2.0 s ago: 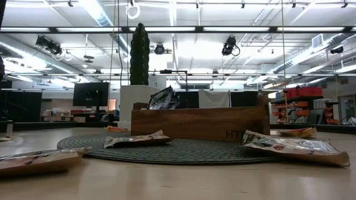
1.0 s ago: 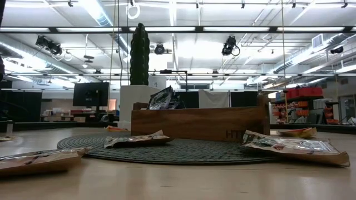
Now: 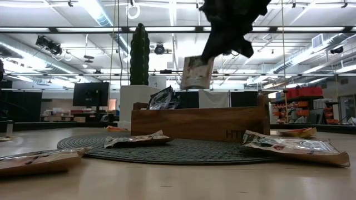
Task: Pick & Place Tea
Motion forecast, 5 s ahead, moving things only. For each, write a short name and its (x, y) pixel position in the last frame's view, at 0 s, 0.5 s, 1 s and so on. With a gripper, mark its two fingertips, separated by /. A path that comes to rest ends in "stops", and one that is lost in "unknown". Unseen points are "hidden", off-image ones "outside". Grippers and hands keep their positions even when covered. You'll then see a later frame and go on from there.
tan tea packet: (197, 73) (196, 96) (200, 100) (201, 105) (202, 109) stops
robot's right gripper: (203, 61)/(203, 61) (202, 84)/(202, 84) (204, 90)/(204, 90) (205, 90)/(209, 92) (236, 15)/(235, 24) (316, 26)/(296, 50) (325, 118)/(304, 121) (301, 128)/(289, 126) (301, 133)/(288, 132) (301, 144)/(291, 142) (314, 166)/(309, 165)

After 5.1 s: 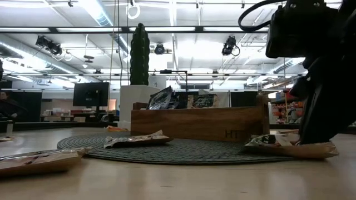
tan tea packet: (291, 147) (286, 112) hidden hidden hidden hidden hidden hidden hidden hidden hidden
robot's right gripper: (313, 163)/(311, 162) (295, 112)/(295, 112) (240, 24)/(240, 24) outside outside outside outside outside outside outside outside

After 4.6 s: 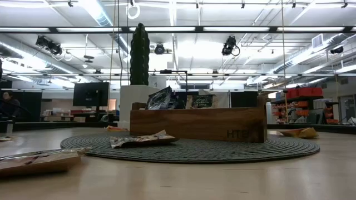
tan tea packet: hidden hidden hidden hidden (191, 18) (194, 75) (195, 95) (197, 105) (198, 108) stops
robot's left gripper: outside outside outside outside outside outside outside outside outside outside (91, 57)/(90, 47)
robot's right gripper: outside outside outside outside (195, 9)/(195, 9) (200, 68)/(200, 68) (199, 88)/(199, 88) (202, 98)/(202, 98) (195, 84)/(199, 89) (212, 30)/(216, 38) (215, 30)/(219, 40)

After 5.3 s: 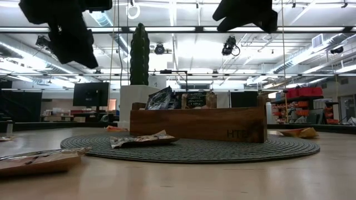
tan tea packet: (144, 140) (144, 140) (144, 140) (144, 140) (145, 140) (147, 140) (149, 140) (150, 140) (152, 141) (151, 141) (146, 137)
robot's left gripper: (96, 67)/(88, 40) (125, 119)/(125, 115) (143, 119)/(144, 118) (139, 121)/(140, 117) (152, 113)/(154, 110) (158, 129)/(162, 132) (165, 121)/(167, 122) (172, 115)/(173, 116) (170, 130)/(171, 136) (170, 134)/(170, 138) (165, 135)/(165, 135)

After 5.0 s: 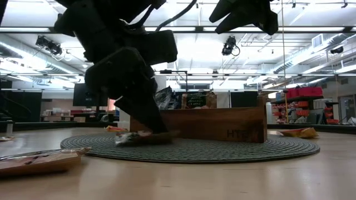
tan tea packet: (146, 137) hidden hidden hidden hidden hidden hidden hidden hidden hidden (191, 1)
robot's left gripper: (165, 135)/(165, 135) (165, 42)/(165, 41) outside outside outside outside outside outside outside outside outside
robot's right gripper: (212, 22)/(217, 32) (211, 22)/(216, 32) outside/(187, 1) outside outside outside outside outside outside outside outside

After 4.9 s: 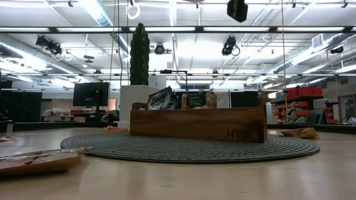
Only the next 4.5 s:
tan tea packet: (192, 0) (184, 7) (177, 4) (176, 2) (176, 1) hidden hidden hidden hidden (191, 53)
robot's left gripper: outside outside (177, 1)/outside outside outside outside outside outside outside outside
robot's right gripper: outside (197, 4)/(197, 4) (190, 1)/(190, 1) outside outside outside outside outside outside (201, 44)/(201, 44)

